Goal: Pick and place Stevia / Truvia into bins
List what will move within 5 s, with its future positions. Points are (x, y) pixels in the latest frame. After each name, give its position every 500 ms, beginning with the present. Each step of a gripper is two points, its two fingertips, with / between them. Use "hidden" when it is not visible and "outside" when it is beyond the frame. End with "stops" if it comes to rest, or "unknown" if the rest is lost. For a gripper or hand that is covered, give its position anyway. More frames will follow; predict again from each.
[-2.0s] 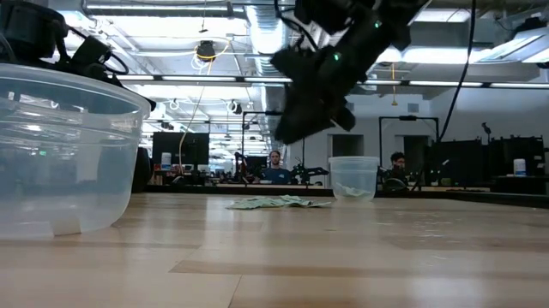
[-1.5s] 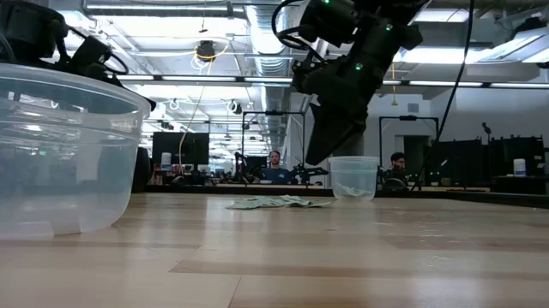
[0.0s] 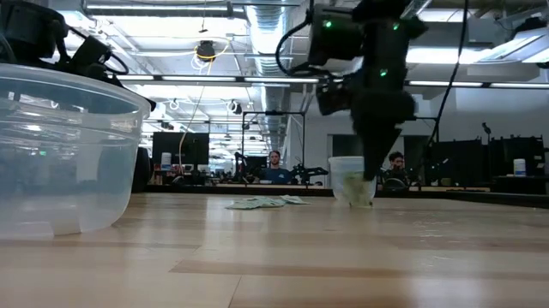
light green sweetener packet: (358, 192) (375, 204) (375, 204) (375, 204) (375, 204) (375, 204) (375, 204) (375, 204) (367, 203) (362, 205) (362, 206)
light green sweetener packet: (367, 176) hidden hidden hidden (351, 190) (351, 190) (351, 190) (351, 190) hidden (351, 190) (351, 190)
robot's right gripper: (368, 178)/(368, 178) (375, 124)/(375, 124) (365, 124)/(365, 124) (366, 135)/(367, 134) (363, 138)/(366, 136) (382, 169)/(384, 167) (370, 183)/(372, 182) (368, 193)/(372, 190) (368, 211)/(372, 206) (356, 200)/(357, 200) (346, 179)/(346, 179)

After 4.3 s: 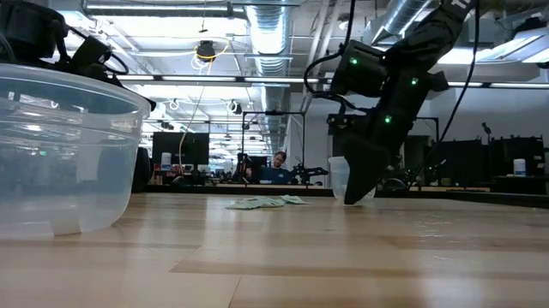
light green sweetener packet: (361, 203) (362, 206) (362, 206) (359, 206) (346, 203) (353, 195) hidden (356, 146) (359, 170) (361, 185) (361, 185)
robot's right gripper: (356, 213)/(361, 210) (346, 180)/(346, 179) (350, 182)/(351, 182) (353, 190)/(361, 188) (341, 219)/(350, 214) (344, 184)/(344, 184) (354, 121)/(354, 121) (356, 136)/(364, 133) (324, 132)/(337, 130) (309, 114)/(314, 114) (302, 177)/(307, 174)

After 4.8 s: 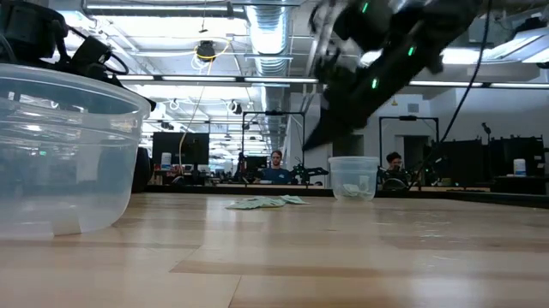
light green sweetener packet: (294, 200) (293, 200) (285, 198) (288, 198) hidden hidden hidden (350, 183) stops
robot's right gripper: (305, 146)/(309, 145) (296, 201)/(299, 199) (296, 213)/(297, 213) (297, 210)/(297, 209) (306, 150)/(306, 150) (338, 109)/(338, 109) (353, 144)/(353, 144) (345, 144)/(350, 141) (335, 103)/(344, 100) (369, 31)/(360, 37) (422, 36)/(405, 45)

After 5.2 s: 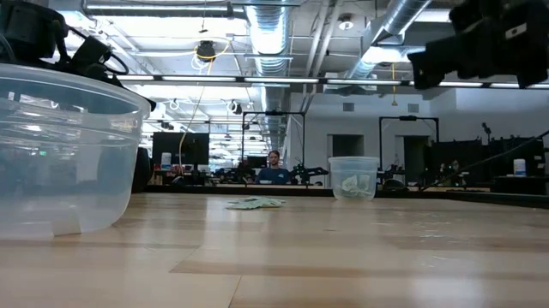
robot's right gripper: (425, 46)/(408, 54) (422, 58)/(406, 67) (476, 0)/(444, 12) outside outside outside (429, 36)/(425, 48) (422, 61)/(417, 73) (432, 74)/(425, 85) stops

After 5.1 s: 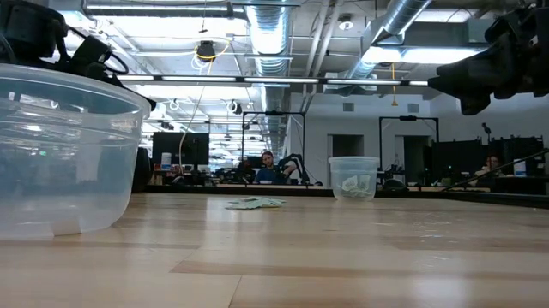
robot's left gripper: (154, 105)/(155, 104) (155, 104)/(156, 102) (156, 62)/(151, 52) (179, 45)/(171, 34) (208, 89)/(201, 87) (241, 132)/(235, 131) (245, 169)/(240, 169) (245, 170)/(239, 172) (246, 180)/(240, 182) (251, 195)/(245, 197) (249, 196)/(243, 198)

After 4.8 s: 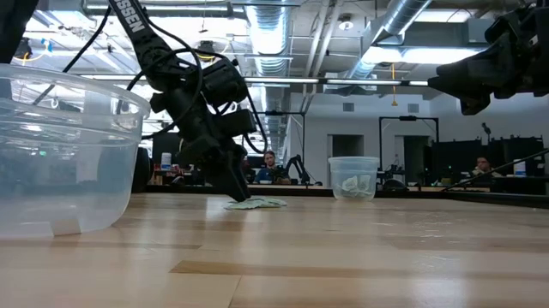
light green Stevia packet: (244, 201) (244, 201) (244, 201) (244, 200) (241, 192) (222, 141) (148, 38) (97, 27) (68, 76) (51, 221) (51, 221)
robot's left gripper: (250, 195)/(245, 198) (248, 196)/(243, 199) (247, 197)/(243, 200) (242, 199)/(242, 199) (237, 195)/(237, 195) (220, 138)/(220, 138) (146, 34)/(146, 34) (98, 14)/(98, 14) (77, 29)/(74, 27) (113, 40)/(85, 20) (219, 70)/(212, 69)

